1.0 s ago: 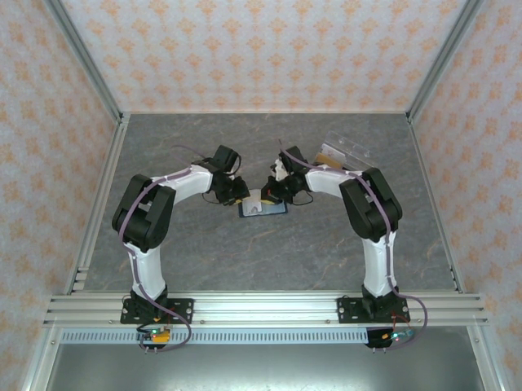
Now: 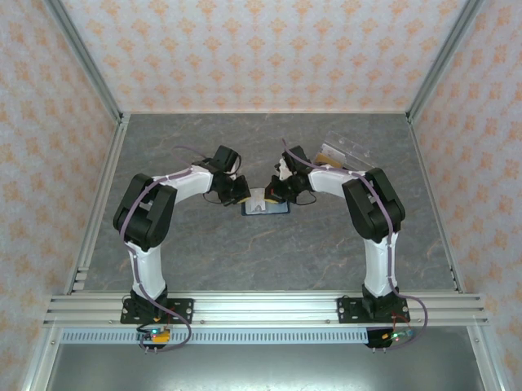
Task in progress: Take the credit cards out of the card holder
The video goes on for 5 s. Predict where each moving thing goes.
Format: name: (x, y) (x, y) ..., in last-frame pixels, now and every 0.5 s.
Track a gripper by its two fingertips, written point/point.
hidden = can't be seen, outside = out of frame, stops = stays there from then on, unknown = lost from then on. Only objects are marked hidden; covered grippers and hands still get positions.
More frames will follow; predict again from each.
white credit card: (255, 200) (255, 199) (255, 199) (263, 195) (277, 188) (312, 166) (333, 153) (333, 153) (333, 153) (333, 153) hidden
robot's left gripper: (247, 199)/(248, 198) (247, 200)/(248, 199) (247, 199)/(248, 199) (247, 199)/(248, 199) (245, 199)/(250, 197) (212, 180)/(232, 170) (189, 180)/(215, 169) (189, 182)/(215, 171) (189, 183)/(216, 172) (191, 183)/(217, 172) (195, 189)/(220, 177)
robot's right gripper: (265, 199)/(265, 199) (262, 195)/(263, 196) (261, 196)/(263, 197) (262, 197)/(262, 197) (279, 186)/(279, 186) (316, 147)/(316, 147) (330, 137)/(330, 137) (330, 148)/(330, 148) (334, 148)/(334, 148) (332, 153)/(336, 148) (324, 141)/(331, 137)

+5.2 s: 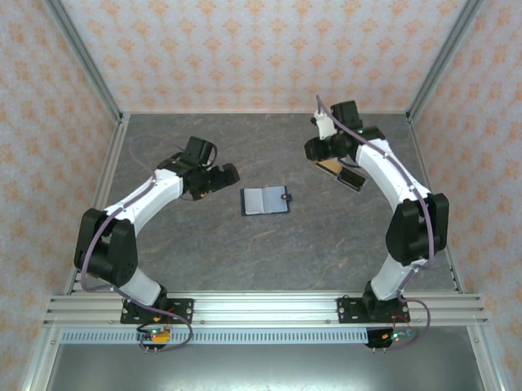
robot's left gripper: (209, 191)/(234, 179) (240, 202)/(252, 197) (245, 200)/(252, 196) (247, 201)/(253, 199) (252, 200)/(256, 198) (257, 200)/(262, 198) (216, 164)/(238, 157) (144, 191)/(172, 180) (141, 190)/(170, 181) (152, 185)/(180, 180) (156, 182)/(184, 178)
robot's right gripper: (308, 151)/(315, 150) (285, 184)/(292, 186) (277, 196)/(283, 198) (277, 204)/(282, 205) (276, 203)/(281, 204) (275, 202)/(281, 203) (298, 157)/(323, 161) (362, 170)/(391, 182) (366, 183)/(394, 195) (352, 179)/(380, 185) (353, 177)/(380, 184)

